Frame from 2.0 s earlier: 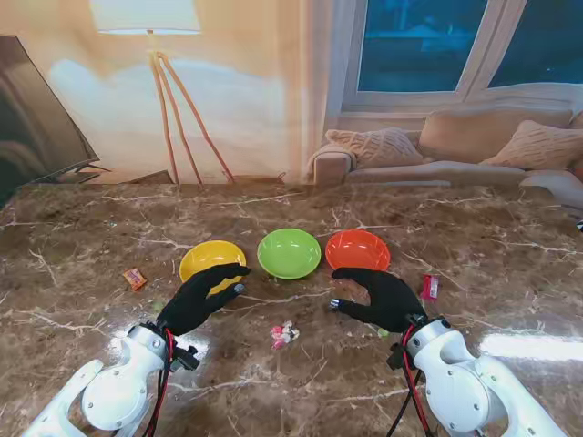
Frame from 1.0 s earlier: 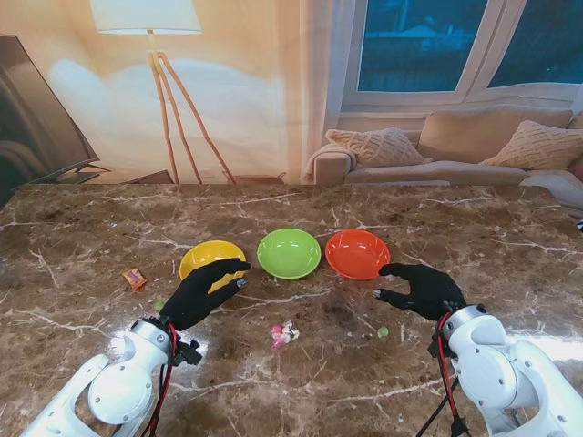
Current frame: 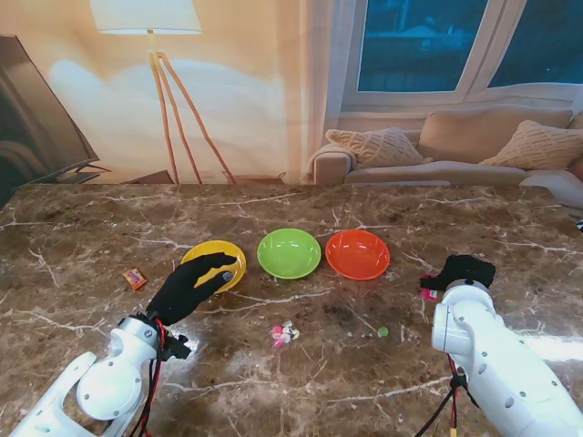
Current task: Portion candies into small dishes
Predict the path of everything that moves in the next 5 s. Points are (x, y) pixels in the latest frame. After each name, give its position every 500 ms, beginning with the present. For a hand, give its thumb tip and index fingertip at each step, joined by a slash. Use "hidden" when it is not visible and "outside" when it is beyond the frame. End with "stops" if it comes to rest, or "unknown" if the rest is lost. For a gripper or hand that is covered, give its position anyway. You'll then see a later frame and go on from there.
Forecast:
magenta wrapped candy: (430, 287) (429, 287) hidden hidden (425, 288) (425, 289) (421, 290) stops
right robot hand: (421, 282)/(441, 271) (415, 287)/(430, 274) (417, 290)/(426, 271) (416, 290)/(415, 272) (414, 294)/(414, 266) (421, 298)/(432, 272) (419, 298)/(422, 277) (420, 297)/(418, 271) (416, 296)/(416, 269) (416, 296)/(413, 280) (417, 297)/(412, 284)

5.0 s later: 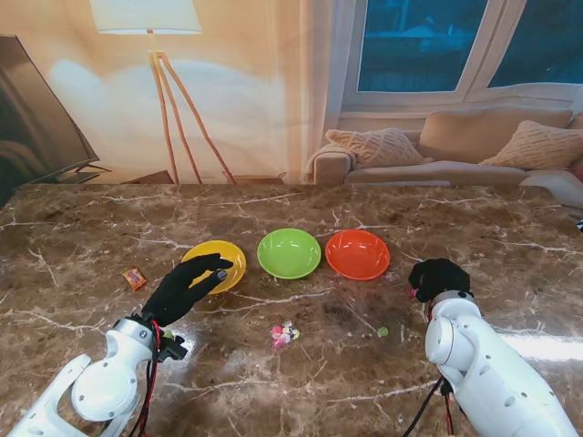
magenta wrapped candy: (418, 290) (417, 293) (388, 258) (364, 247) (349, 264) stops
right robot hand: (417, 297)/(412, 284) (415, 300)/(408, 287) (387, 265)/(381, 252) (365, 254)/(361, 241) (365, 254)/(362, 229) (378, 302)/(376, 280) (377, 332)/(374, 308) (384, 341)/(381, 317) (385, 339)/(383, 322) (384, 338)/(382, 325) (381, 337)/(379, 325)

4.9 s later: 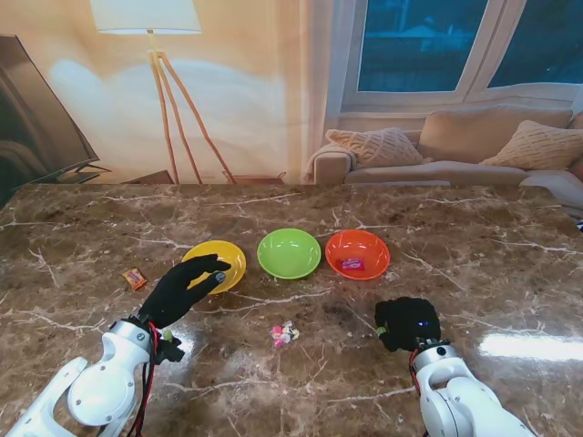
round green candy: (381, 331) (381, 331) (382, 328) (353, 280) (321, 255) (302, 245) (288, 262) (282, 263) stops
right robot hand: (381, 337)/(379, 325) (381, 337)/(379, 326) (381, 332)/(379, 322) (352, 285)/(351, 274) (320, 260)/(319, 249) (300, 251)/(300, 240) (296, 252)/(295, 233) (295, 283)/(290, 259) (291, 322)/(282, 297) (284, 346)/(272, 321) (283, 341)/(273, 322)

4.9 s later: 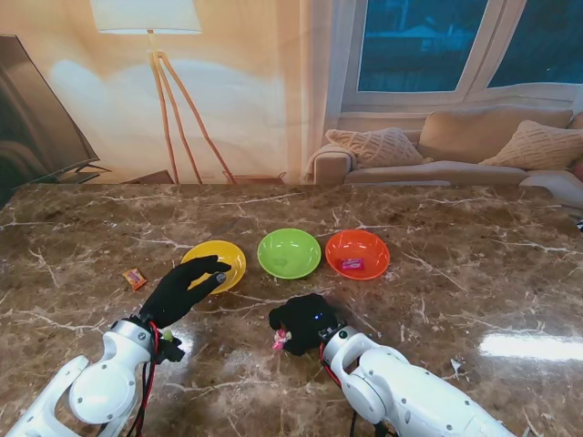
pink and white wrapped candy: (284, 337) (271, 315) (258, 292) (244, 275) (232, 263) (223, 252) (212, 260) (205, 273) stops
left robot hand: (223, 277)/(230, 268) (221, 276)/(229, 267) (219, 276)/(227, 266) (216, 276)/(225, 265) (214, 276)/(222, 265) (212, 276)/(220, 265) (210, 275)/(218, 264) (210, 274)/(217, 264) (211, 274)/(218, 264) (217, 276)/(225, 266) (227, 279)/(234, 269)
right robot hand: (285, 345)/(275, 327) (272, 323)/(264, 305) (259, 301)/(252, 283) (245, 284)/(240, 267) (232, 273)/(228, 256) (222, 262)/(218, 244) (216, 258)/(214, 240) (226, 259)/(223, 239) (257, 262)/(255, 241) (301, 274)/(300, 250) (338, 296)/(341, 268)

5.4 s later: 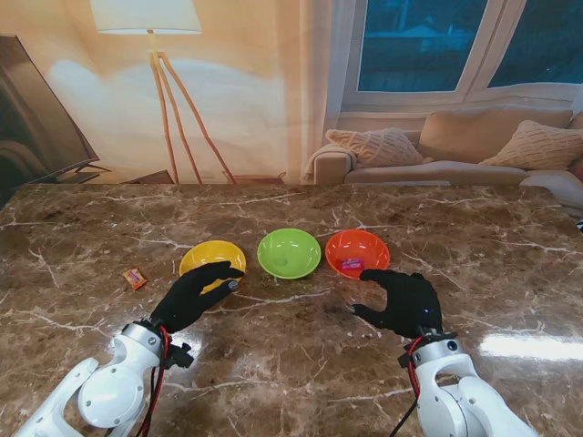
round green candy: hidden hidden (166, 336) (166, 336) (166, 336) (165, 335) (165, 335) (165, 337) (171, 330) (186, 306) (228, 264)
left robot hand: (235, 284)/(243, 274) (222, 292)/(229, 275) (181, 315)/(192, 289) (161, 335)/(177, 313) (154, 340)/(172, 323) (157, 337)/(171, 325) (160, 337)/(171, 329) (161, 340)/(169, 332) (167, 334)/(173, 325) (183, 311)/(189, 301) (227, 271)/(231, 259)
right robot hand: (350, 308)/(361, 276) (355, 307)/(367, 274) (356, 305)/(368, 273) (355, 305)/(367, 274) (355, 304)/(366, 275) (355, 305)/(366, 276) (354, 306)/(366, 278) (354, 307)/(366, 279) (355, 306)/(367, 279) (357, 305)/(368, 278) (362, 302)/(373, 275)

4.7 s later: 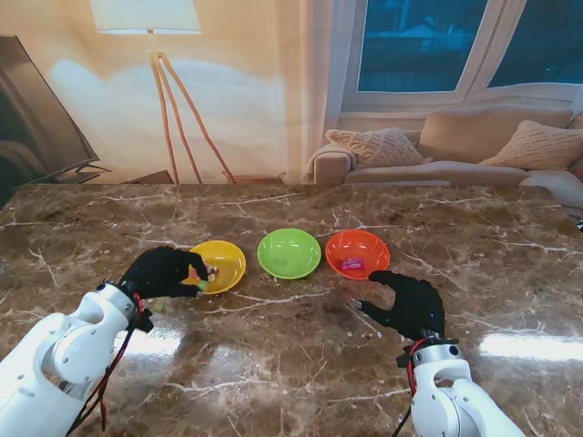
round green candy: (202, 285) (251, 246) (279, 243) (283, 252) (284, 261) (282, 267) stops
left robot hand: (200, 292)/(206, 280) (250, 252)/(252, 241) (276, 250)/(281, 239) (279, 244)/(284, 233) (258, 245)/(263, 232) (198, 266)/(204, 251) (143, 290)/(150, 275) (129, 301)/(145, 290) (142, 306)/(159, 290) (152, 309)/(167, 296) (153, 309)/(166, 298)
right robot hand: (358, 305)/(369, 277) (365, 300)/(376, 273) (371, 299)/(383, 272) (371, 299)/(383, 273) (370, 300)/(382, 273) (368, 301)/(379, 274) (361, 302)/(372, 276) stops

